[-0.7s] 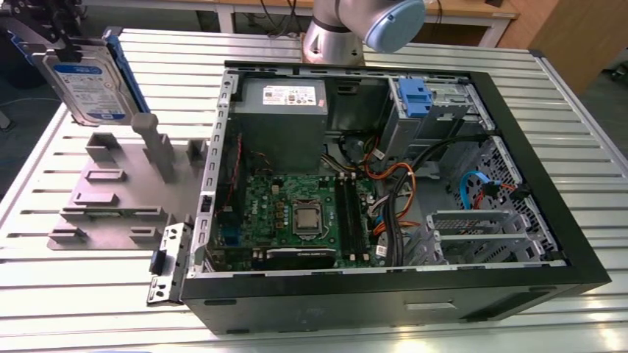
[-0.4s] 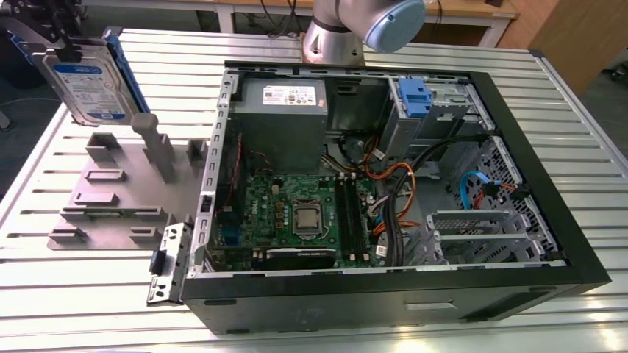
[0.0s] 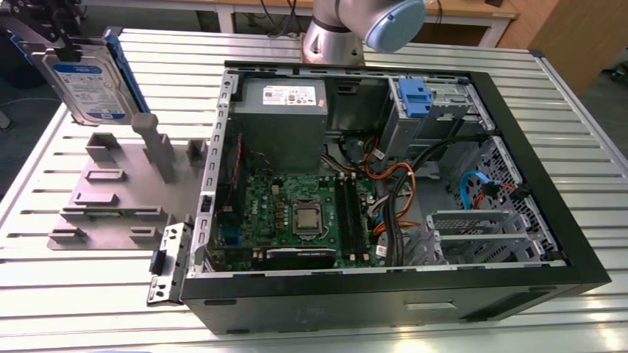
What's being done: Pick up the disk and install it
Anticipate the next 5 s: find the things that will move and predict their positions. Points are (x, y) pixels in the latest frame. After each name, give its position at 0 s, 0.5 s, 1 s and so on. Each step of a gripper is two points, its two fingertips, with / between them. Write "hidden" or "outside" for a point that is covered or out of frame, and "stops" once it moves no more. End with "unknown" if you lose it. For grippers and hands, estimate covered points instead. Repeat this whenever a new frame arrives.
hard drive in blue caddy: (85, 81) (84, 78) (82, 76) (81, 74) (80, 72) (79, 70) (77, 68) (73, 59) (69, 50) (65, 42) (61, 33)
gripper: (85, 64)/(78, 76) (82, 59)/(75, 71) (81, 57)/(74, 69) (79, 54)/(72, 66) (79, 53)/(72, 66) (78, 53)/(71, 65) (75, 48)/(68, 60) (71, 40)/(64, 53) (63, 26)/(55, 39) (56, 14)/(47, 26) (50, 4)/(41, 17)

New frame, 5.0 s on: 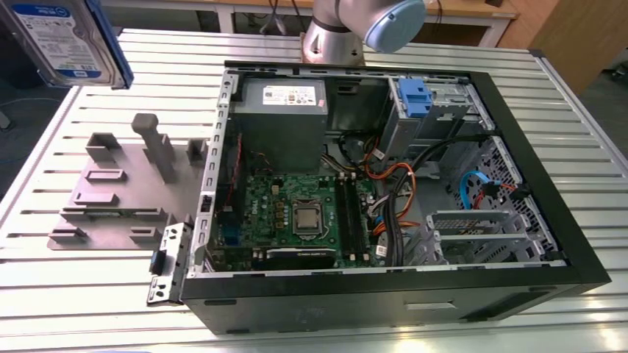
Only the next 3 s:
hard drive in blue caddy: (61, 33) (60, 31) (59, 29) (60, 27) (63, 26) (63, 23) (59, 16)
gripper: (50, 4)/(41, 17) outside/(38, 12) outside/(38, 11) outside/(42, 11) outside/(46, 11) outside/(43, 5) outside

